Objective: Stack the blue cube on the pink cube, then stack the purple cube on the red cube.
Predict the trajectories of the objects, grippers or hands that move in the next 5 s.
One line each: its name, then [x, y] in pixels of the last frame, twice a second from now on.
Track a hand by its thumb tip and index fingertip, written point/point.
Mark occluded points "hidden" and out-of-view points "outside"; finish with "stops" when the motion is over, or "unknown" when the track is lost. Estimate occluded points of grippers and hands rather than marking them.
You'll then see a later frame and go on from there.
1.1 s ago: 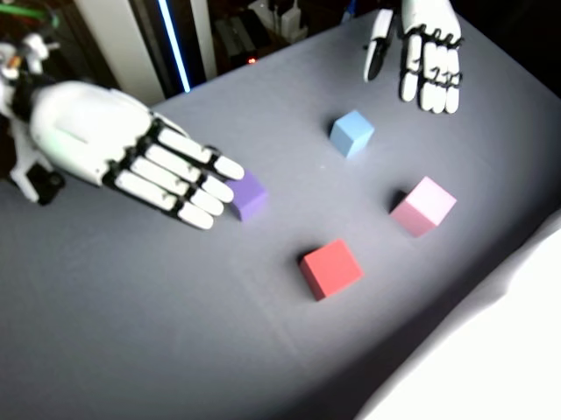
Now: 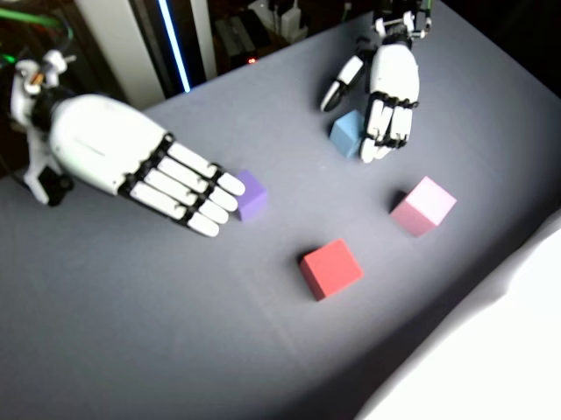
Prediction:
blue cube: [352, 134] [386, 148] [420, 162] [446, 175] [442, 184] [440, 192] stops
left robot hand: [185, 161]/[242, 190] [184, 162]/[241, 192] [183, 164]/[240, 194] [182, 165]/[239, 195] [183, 165]/[239, 195] [186, 164]/[243, 192] [202, 169]/[261, 192] [227, 193]/[289, 214] [263, 207]/[321, 229] [299, 222]/[353, 244] [319, 242]/[365, 265]
right robot hand: [324, 108]/[366, 160] [359, 130]/[399, 176] [394, 151]/[432, 191] [421, 169]/[457, 205] [414, 173]/[457, 211] [399, 150]/[477, 193] [399, 88]/[480, 106] [386, 74]/[455, 85] [381, 72]/[448, 86] [376, 70]/[442, 86] [374, 71]/[437, 89]

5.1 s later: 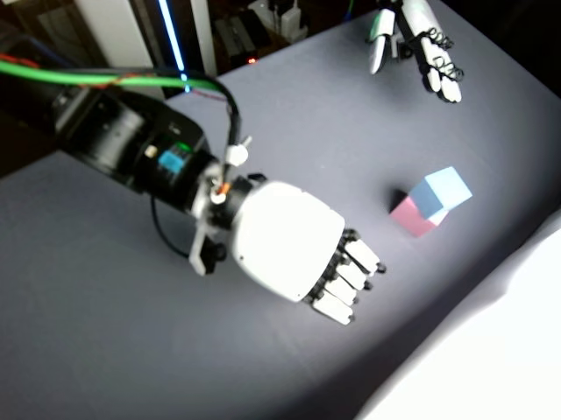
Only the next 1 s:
left robot hand: [322, 247]/[366, 270] [323, 249]/[368, 270] [325, 236]/[415, 257]

